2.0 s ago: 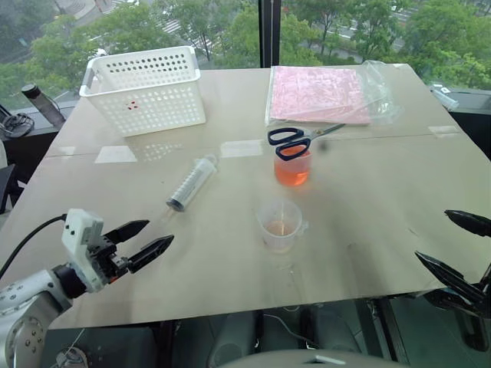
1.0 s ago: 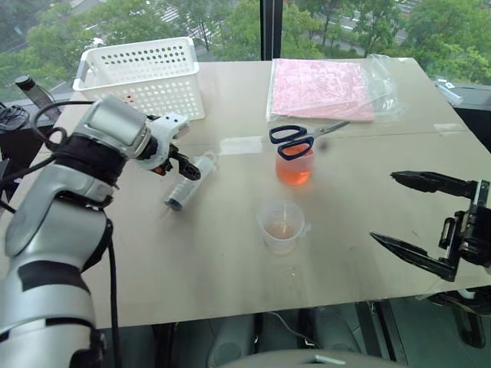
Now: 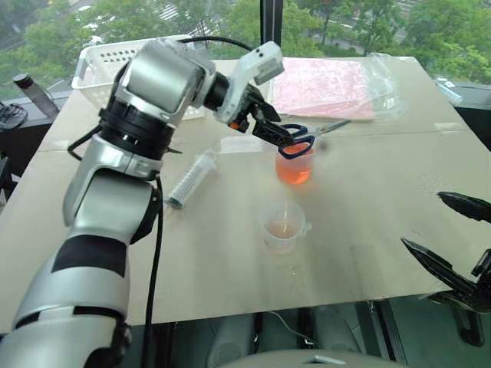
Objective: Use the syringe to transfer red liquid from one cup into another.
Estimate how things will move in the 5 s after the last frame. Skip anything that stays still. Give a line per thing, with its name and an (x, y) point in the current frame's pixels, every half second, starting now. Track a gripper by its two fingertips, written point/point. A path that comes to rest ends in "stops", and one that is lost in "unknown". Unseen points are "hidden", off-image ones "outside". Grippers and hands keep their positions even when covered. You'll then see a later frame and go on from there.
blue-handled scissors: (302, 140) (302, 140) (302, 140) (307, 133) (308, 134) (308, 134) (305, 117) (223, 112) (153, 170) stops
left gripper: (294, 143)/(281, 120) (302, 141)/(291, 125) (302, 150)/(293, 131) (303, 146)/(294, 131) (300, 142)/(291, 126) (299, 140)/(294, 131) (293, 123)/(288, 114) (220, 119)/(214, 111) (157, 172)/(153, 166) (207, 165)/(188, 153) (217, 174)/(203, 160)
right gripper: (401, 238)/(437, 193) (405, 240)/(447, 196) (405, 241)/(449, 196) (405, 245)/(449, 199) (401, 245)/(443, 199) (401, 245)/(443, 199) (401, 246)/(444, 200) (388, 234)/(429, 186) (369, 228)/(400, 169) (364, 224)/(384, 165) (365, 232)/(387, 175)

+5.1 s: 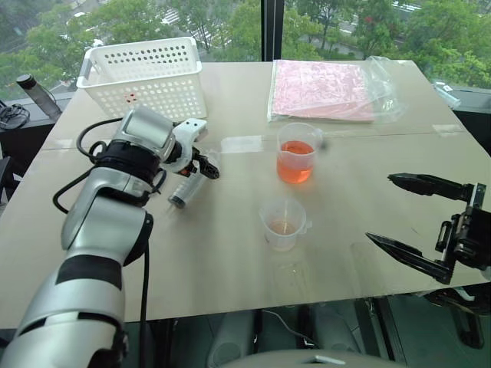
clear plastic syringe: (194, 180) (216, 115) (277, 71) (310, 106) (308, 131) (307, 133) (304, 133) (300, 130) (299, 128) (300, 127) (303, 123)
left gripper: (219, 176)/(206, 161) (229, 97)/(221, 92) (293, 45)/(278, 37) (329, 91)/(311, 78) (326, 122)/(309, 107) (324, 125)/(308, 110) (321, 126)/(305, 112) (317, 124)/(300, 111) (315, 124)/(299, 112) (315, 125)/(299, 112) (318, 120)/(301, 108)
right gripper: (365, 233)/(387, 177) (361, 224)/(387, 170) (364, 133)/(407, 98) (359, 97)/(407, 72) (342, 86)/(382, 66) (326, 96)/(348, 84) (316, 100)/(322, 94) (311, 94)/(316, 89) (309, 90)/(314, 85) (307, 88)/(317, 80) (324, 132)/(347, 105)

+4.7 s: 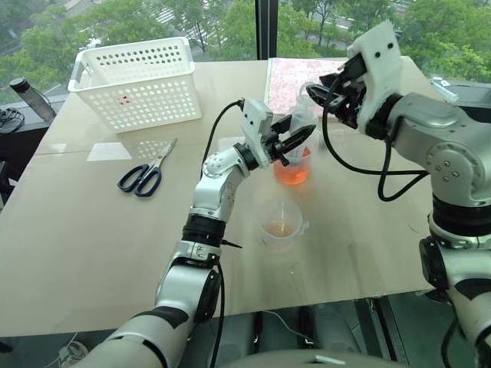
clear plastic syringe: (301, 127) (304, 120) (303, 111) (288, 102) (290, 139) (293, 181) (291, 195) (292, 195) (294, 195) (295, 199) (300, 207)
left gripper: (316, 125)/(300, 113) (319, 117)/(302, 105) (320, 107)/(302, 95) (303, 89)/(287, 82) (304, 137)/(289, 122) (306, 190)/(292, 167) (303, 205)/(292, 181) (305, 205)/(293, 180) (308, 206)/(296, 182) (309, 208)/(297, 184) (316, 212)/(304, 188)
right gripper: (306, 87)/(319, 77) (336, 161)/(366, 123) (370, 205)/(404, 165) (379, 204)/(416, 162) (384, 223)/(418, 174) (352, 200)/(384, 153) (300, 167)/(326, 136) (295, 166)/(303, 156) (297, 171)/(308, 162) (299, 178)/(309, 168) (305, 187)/(313, 177)

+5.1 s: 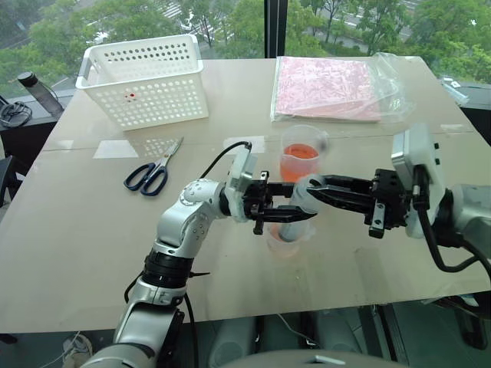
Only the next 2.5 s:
clear plastic syringe: (301, 209) (300, 183) (294, 149) (268, 159) (241, 169) (220, 178)
left gripper: (318, 213)/(305, 189) (318, 182)/(302, 161) (312, 140)/(293, 124) (287, 149)/(270, 136) (262, 158)/(248, 148) (242, 165)/(229, 157)
right gripper: (306, 189)/(314, 179) (312, 198)/(324, 165) (332, 224)/(347, 167) (334, 220)/(353, 169) (337, 216)/(358, 170) (336, 213)/(361, 173)

